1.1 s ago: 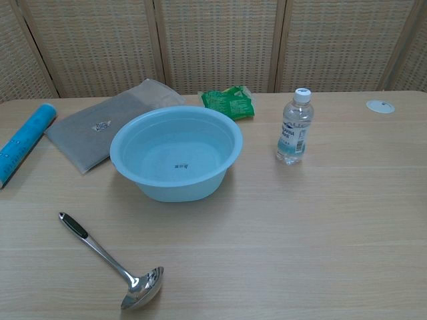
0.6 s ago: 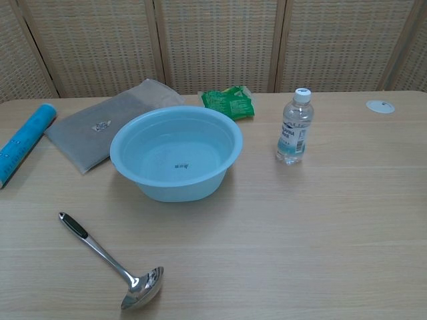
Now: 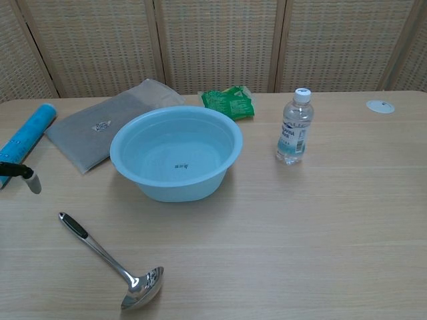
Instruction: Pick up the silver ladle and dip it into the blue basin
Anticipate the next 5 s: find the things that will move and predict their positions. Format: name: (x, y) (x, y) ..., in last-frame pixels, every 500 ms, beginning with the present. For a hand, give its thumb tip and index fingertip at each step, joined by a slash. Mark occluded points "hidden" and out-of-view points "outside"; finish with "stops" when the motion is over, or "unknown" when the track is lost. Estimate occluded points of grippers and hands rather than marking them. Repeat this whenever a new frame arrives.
silver ladle with black handle: (112, 261) (112, 261) (112, 261) (112, 261) (112, 262) (107, 260) (92, 234) (96, 183) (123, 120) (141, 106) (153, 124)
five-fingered robot hand: (0, 223)/(37, 193) (33, 229)/(66, 202) (65, 233)/(90, 215) (74, 237)/(96, 222) (77, 240)/(96, 226) (73, 232)/(82, 223) (48, 206)/(58, 196) (48, 157)/(56, 146) (74, 101)/(82, 92) (100, 88)/(106, 80) (125, 105)/(131, 97)

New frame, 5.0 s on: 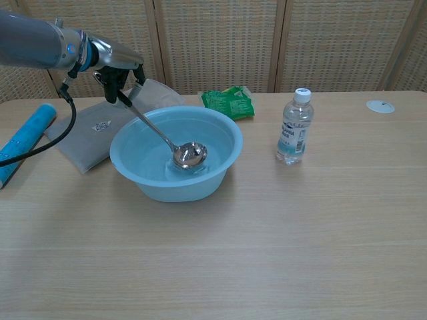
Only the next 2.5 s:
silver ladle with black handle: (153, 124) (159, 130) (161, 133) (168, 128) (169, 115) (162, 89)
five-fingered robot hand: (125, 105)/(131, 97) (131, 112)/(138, 105) (136, 114)/(143, 107) (142, 108)/(149, 101) (139, 96)/(145, 88) (128, 71)/(135, 62)

